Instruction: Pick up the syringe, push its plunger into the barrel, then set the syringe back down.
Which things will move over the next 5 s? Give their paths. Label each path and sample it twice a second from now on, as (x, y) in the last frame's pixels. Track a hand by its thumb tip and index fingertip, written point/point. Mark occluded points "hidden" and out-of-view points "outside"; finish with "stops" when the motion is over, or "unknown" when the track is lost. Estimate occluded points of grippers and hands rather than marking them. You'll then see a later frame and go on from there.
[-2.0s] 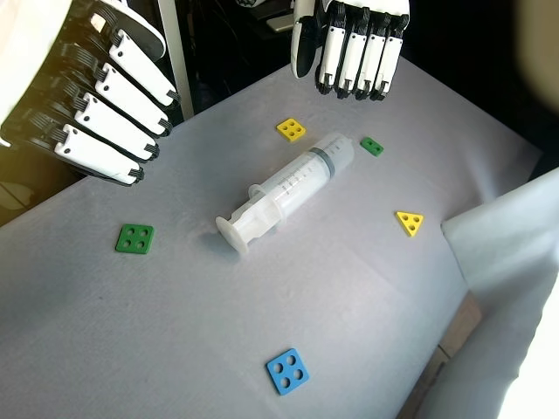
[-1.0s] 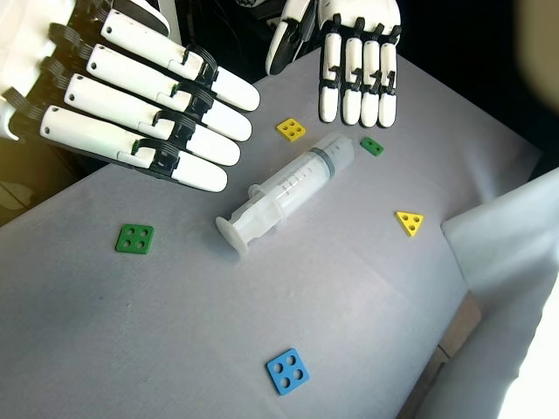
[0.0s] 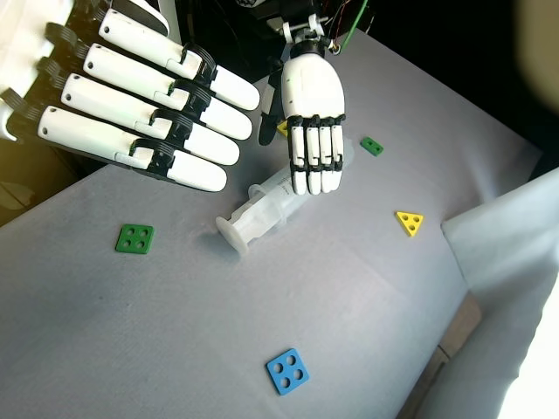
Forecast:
large clear plastic syringe: (288, 189) (288, 189) (288, 189) (287, 188) (287, 186) (294, 181) (300, 175) (304, 170) (297, 167) (296, 167) (302, 167)
left robot hand: (164, 31)/(255, 101) (165, 30)/(255, 100) (165, 29)/(255, 98) (158, 32)/(239, 137) (146, 42)/(212, 194) (127, 67)/(189, 218) (108, 92)/(165, 242) (95, 115)/(146, 263) (115, 133)/(152, 262) (169, 146)/(195, 235) (204, 145)/(223, 230)
right robot hand: (265, 142)/(300, 192) (269, 155)/(303, 204) (273, 168)/(306, 217) (275, 172)/(304, 221) (277, 171)/(302, 218) (283, 163)/(310, 212) (289, 156)/(318, 206) (293, 149)/(323, 200) (286, 142)/(316, 199) (286, 142)/(315, 199) (290, 142)/(321, 198)

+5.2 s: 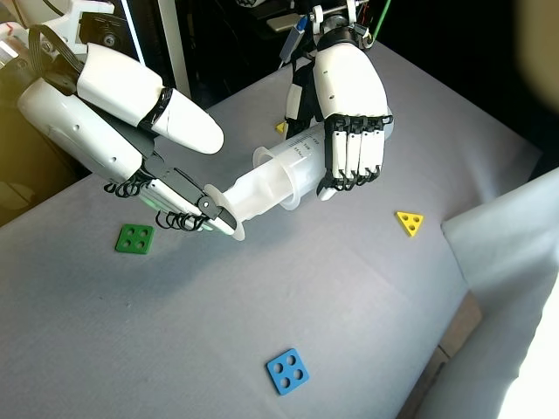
large clear plastic syringe: (305, 167) (314, 166) (326, 159) (336, 152) (332, 152) (319, 153) (307, 155) (285, 165) (277, 168) stops
left robot hand: (218, 144)/(234, 229) (233, 141)/(245, 229) (260, 118)/(271, 208) (285, 93)/(296, 183) (269, 90)/(286, 186) (224, 94)/(251, 205) (179, 98)/(217, 224) (172, 40)/(249, 111) (171, 27)/(257, 88) (172, 27)/(258, 89) (172, 30)/(258, 93)
right robot hand: (292, 142)/(323, 198) (298, 142)/(331, 197) (303, 141)/(337, 195) (306, 140)/(339, 193) (302, 139)/(332, 192) (293, 138)/(319, 193) (285, 136)/(305, 194) (267, 148)/(277, 200) (261, 154)/(269, 203) stops

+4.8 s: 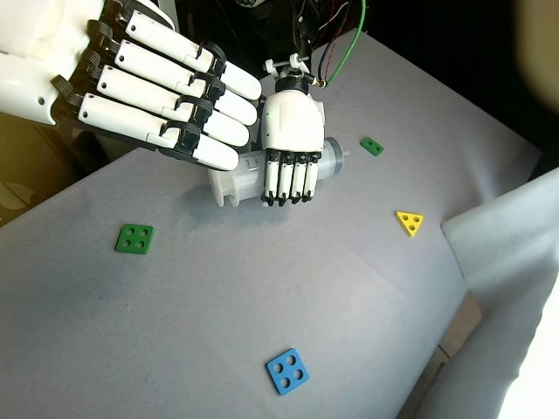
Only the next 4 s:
large clear plastic syringe: (276, 169) (274, 170) (277, 184) (279, 197) (280, 203) (281, 207) (280, 203) (279, 199) (279, 198)
left robot hand: (172, 29)/(258, 93) (172, 31)/(258, 94) (172, 31)/(257, 95) (172, 32)/(257, 96) (181, 38)/(258, 89) (192, 45)/(260, 80) (210, 74)/(247, 108) (186, 86)/(213, 106) (204, 45)/(201, 62)
right robot hand: (259, 157)/(266, 204) (258, 157)/(265, 204) (254, 140)/(271, 213) (251, 124)/(277, 221) (248, 96)/(287, 197) (245, 66)/(296, 165) (275, 85)/(313, 147) (277, 58)/(304, 86) (277, 39)/(301, 63)

